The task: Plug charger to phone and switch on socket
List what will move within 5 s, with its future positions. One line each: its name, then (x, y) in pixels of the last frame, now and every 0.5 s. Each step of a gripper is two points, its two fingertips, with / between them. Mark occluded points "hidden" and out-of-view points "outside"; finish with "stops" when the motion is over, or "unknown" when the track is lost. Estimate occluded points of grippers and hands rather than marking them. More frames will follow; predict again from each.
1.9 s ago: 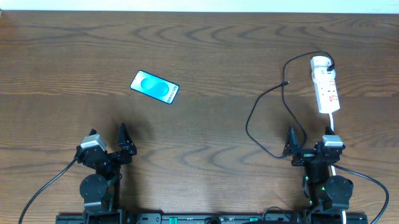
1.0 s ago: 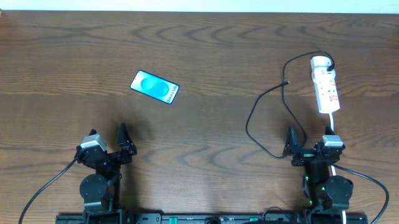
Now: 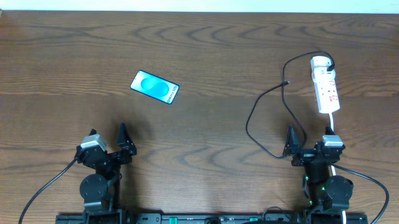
robot's left gripper: (97, 133)/(122, 125) (97, 133)/(122, 125) (97, 133)/(122, 125) (92, 130)/(117, 121) (84, 109)/(112, 96) (98, 84)/(126, 72) (108, 85)/(136, 75) (113, 88)/(137, 70) (119, 70)/(141, 50) (131, 68)/(153, 45) (140, 86)/(157, 66)

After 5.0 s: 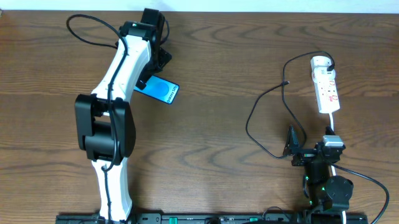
robot's left gripper: (140, 86)/(157, 66) (140, 89)/(155, 67) (143, 94)/(157, 73) (145, 95)/(159, 74) (145, 99)/(159, 79) (147, 98)/(160, 80) (147, 98)/(159, 82) (146, 100)/(160, 85) (144, 100)/(161, 85) (146, 99)/(160, 87) (144, 104)/(160, 93)

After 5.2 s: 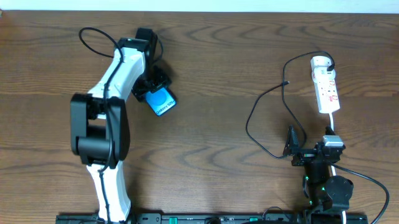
blue-screen smartphone: (155, 93) (180, 91) (204, 89) (214, 88) (215, 88) (215, 87) stops
robot's left gripper: (147, 100)/(164, 89) (183, 100)/(198, 85) (206, 99)/(218, 81) (210, 93)/(220, 73) (210, 93)/(220, 73) (210, 93)/(220, 73) (210, 93)/(220, 73) (210, 92)/(220, 71) stops
robot's right gripper: (291, 127)/(325, 127) (291, 127)/(325, 127) (291, 127)/(325, 127) (291, 127)/(325, 127) (291, 127)/(325, 127) (291, 127)/(325, 127) (290, 127)/(324, 127) (288, 125)/(298, 131) (285, 126)/(302, 126) (286, 111)/(306, 121) (273, 100)/(292, 106)

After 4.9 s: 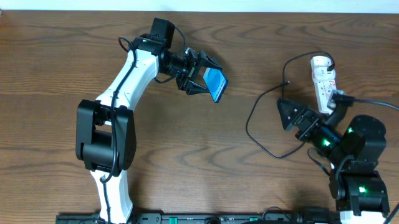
blue-screen smartphone: (216, 85) (216, 85) (216, 85) (216, 85) (216, 85) (216, 85) (216, 85) (216, 85) (216, 84) (217, 84) (227, 80)
robot's left gripper: (211, 89)/(221, 69) (211, 89)/(221, 69) (211, 89)/(221, 69) (211, 89)/(221, 69) (211, 89)/(221, 69) (211, 89)/(221, 69) (211, 89)/(221, 69) (211, 89)/(221, 69) (211, 89)/(221, 69) (210, 89)/(220, 69) (202, 84)/(216, 58)
robot's right gripper: (278, 100)/(297, 108) (251, 101)/(276, 107) (245, 90)/(271, 101) (214, 91)/(242, 98) (207, 84)/(227, 89) (209, 82)/(222, 85) (209, 81)/(218, 83) (210, 83)/(215, 84) (212, 81)/(216, 82) (215, 81)/(215, 81) (227, 81)/(227, 81)

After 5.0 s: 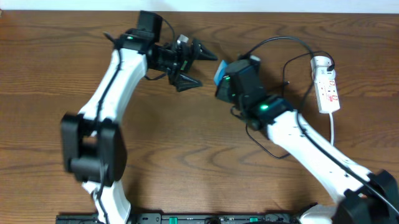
blue-screen smartphone: (227, 80) (237, 77) (227, 81) (227, 87) (217, 95) (210, 96) (209, 95) (209, 93) (207, 93) (206, 93) (203, 92)
robot's left gripper: (202, 84)/(216, 58) (125, 117)/(157, 99) (139, 119)/(158, 100) (192, 101)/(198, 78) (206, 97)/(207, 72) (211, 97)/(212, 80) (211, 93)/(211, 84) (210, 91)/(210, 89) (210, 90)/(210, 89) (205, 92)/(205, 91) (201, 91)/(202, 90)
robot's right gripper: (227, 81)/(227, 81) (241, 76)/(241, 76) (233, 83)/(233, 83) (231, 89)/(231, 89) (215, 97)/(215, 97) (213, 98)/(213, 98) (214, 97)/(214, 97) (214, 95)/(214, 95) (214, 94)/(213, 97) (229, 83)/(229, 92) (250, 82)/(264, 88)

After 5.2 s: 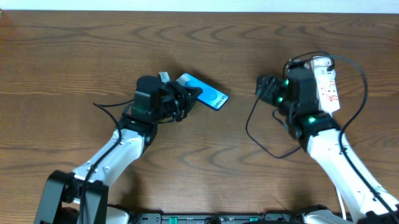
blue-screen smartphone: (202, 91) (206, 70) (216, 85) (219, 90) (219, 90) (218, 89) stops
black charger cable: (284, 103) (284, 103) (284, 103) (284, 103) (284, 103) (284, 103) (284, 103) (285, 104) (286, 105) (287, 107) (289, 110)
robot's left gripper: (200, 91)/(200, 90) (205, 69)/(205, 68) (217, 84)/(217, 84) (218, 88)/(218, 87) (218, 88)/(218, 87) (217, 85)/(217, 85) stops
robot's right gripper: (261, 77)/(278, 85) (268, 70)/(297, 84) (268, 74)/(296, 89) (260, 81)/(284, 96) (260, 73)/(283, 88) (264, 73)/(287, 87) (266, 80)/(288, 95) (261, 84)/(282, 99) (261, 93)/(262, 93) (250, 119)/(256, 120) (238, 110)/(265, 113)

